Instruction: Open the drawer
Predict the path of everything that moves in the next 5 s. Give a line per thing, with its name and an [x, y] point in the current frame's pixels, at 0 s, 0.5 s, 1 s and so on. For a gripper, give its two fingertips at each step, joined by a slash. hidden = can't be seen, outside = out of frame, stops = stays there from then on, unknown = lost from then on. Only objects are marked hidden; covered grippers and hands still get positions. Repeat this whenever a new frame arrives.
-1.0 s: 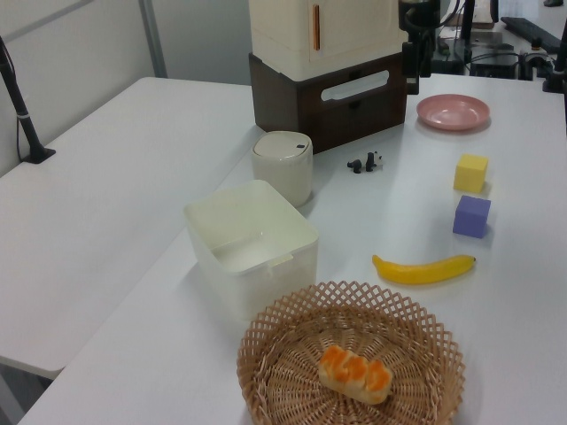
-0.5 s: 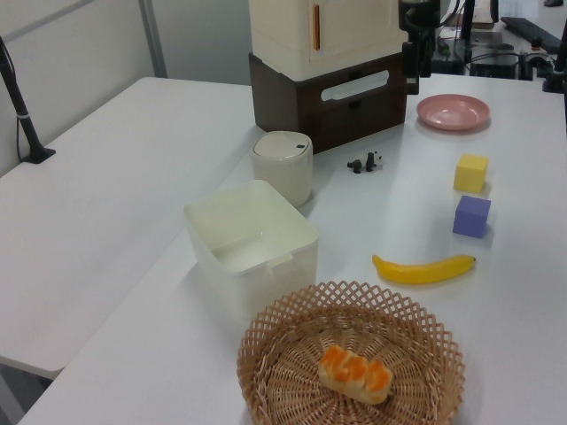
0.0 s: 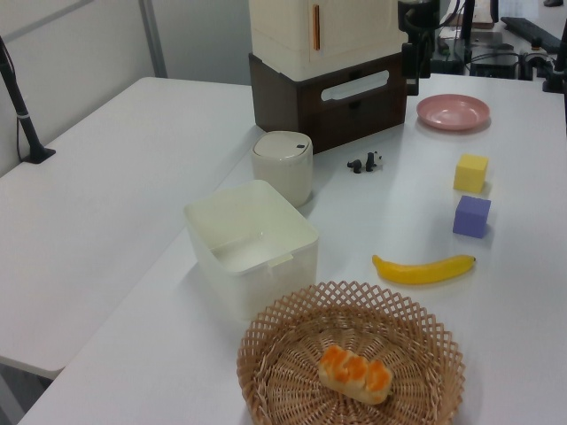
dark brown wooden drawer: [349, 86] [349, 86] [349, 86] [349, 86] [349, 86] [349, 86] [349, 86] [349, 86] [356, 90] [368, 98] [372, 100]
gripper: [424, 78]/[413, 94] [423, 81]/[414, 98] [419, 76]/[426, 91] [395, 67]/[412, 86] [363, 80]/[375, 100] [353, 84]/[361, 102] [351, 90]/[358, 104] [353, 95]/[356, 99] [364, 101]/[366, 105] [390, 113]/[393, 116] [393, 116]/[402, 126]

